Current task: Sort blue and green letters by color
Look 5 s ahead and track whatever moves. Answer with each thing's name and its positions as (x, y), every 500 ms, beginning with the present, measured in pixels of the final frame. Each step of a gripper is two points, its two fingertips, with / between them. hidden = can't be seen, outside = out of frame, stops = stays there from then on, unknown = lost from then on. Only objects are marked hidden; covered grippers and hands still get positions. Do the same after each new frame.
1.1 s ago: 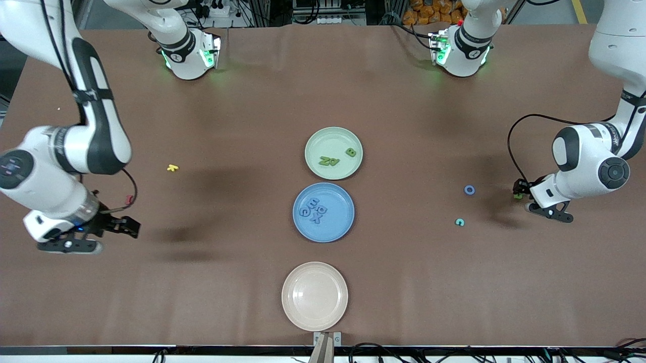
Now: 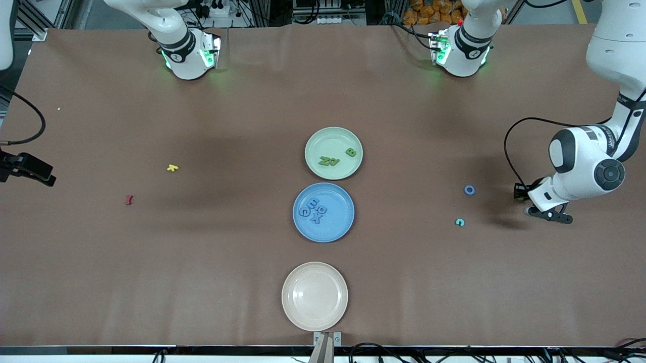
robot's left gripper: (516, 196)/(524, 198) (515, 198)/(522, 200) (500, 206)/(508, 208) (452, 200)/(460, 203) (396, 182)/(404, 185) (348, 158)/(355, 162) (319, 142)/(326, 145) (317, 145)/(333, 152) (331, 161)/(360, 169) (386, 161)/(421, 163) (444, 160)/(484, 159)
robot's right gripper: (9, 178)/(52, 182) (13, 167)/(53, 170) (17, 158)/(58, 160) (21, 155)/(61, 157) (20, 147)/(60, 149) (26, 147)/(65, 149) (28, 149)/(68, 151) (29, 153)/(68, 154) (29, 154)/(69, 155) (27, 158)/(67, 160) (28, 160)/(68, 162)

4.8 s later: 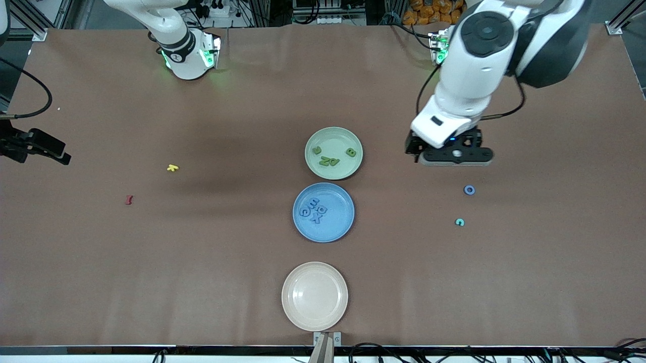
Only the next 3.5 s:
robot's left gripper: (415, 160)/(453, 160) (486, 151)/(528, 145) (546, 144)/(590, 139) (551, 137)/(596, 132) (553, 138)/(597, 133) (540, 132)/(584, 127) (532, 123)/(576, 121) (529, 121)/(572, 120)

